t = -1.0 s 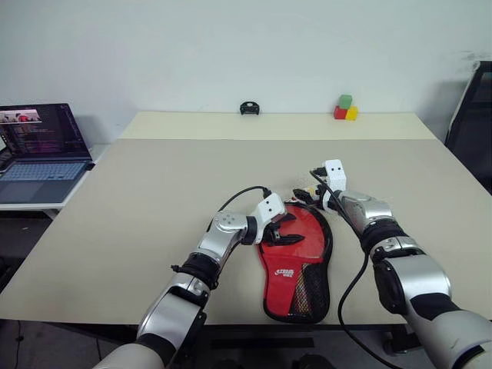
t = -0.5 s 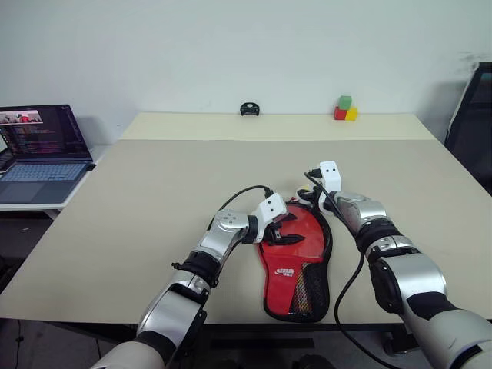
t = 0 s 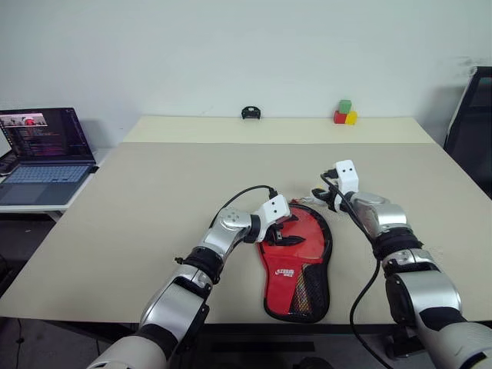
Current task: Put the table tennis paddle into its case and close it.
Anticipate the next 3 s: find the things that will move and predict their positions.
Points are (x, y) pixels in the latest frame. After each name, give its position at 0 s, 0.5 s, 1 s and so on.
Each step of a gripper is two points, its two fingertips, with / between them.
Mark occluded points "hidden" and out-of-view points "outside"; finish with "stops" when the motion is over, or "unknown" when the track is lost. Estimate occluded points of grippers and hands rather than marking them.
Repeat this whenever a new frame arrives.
white and yellow zipper charm: (321, 196) (354, 223) (363, 264) (367, 341) hidden hidden hidden
red and black paddle case: (296, 261) (299, 263) (301, 265) (304, 268) stops
left gripper: (306, 239)/(298, 218) (309, 241)/(301, 220) (310, 243)/(302, 222) (313, 245)/(305, 225) stops
right gripper: (312, 194)/(312, 190) (344, 221)/(346, 218) (350, 264)/(353, 261) (353, 344)/(357, 339) (339, 358)/(340, 340) (323, 362)/(321, 328) (317, 352)/(321, 303)

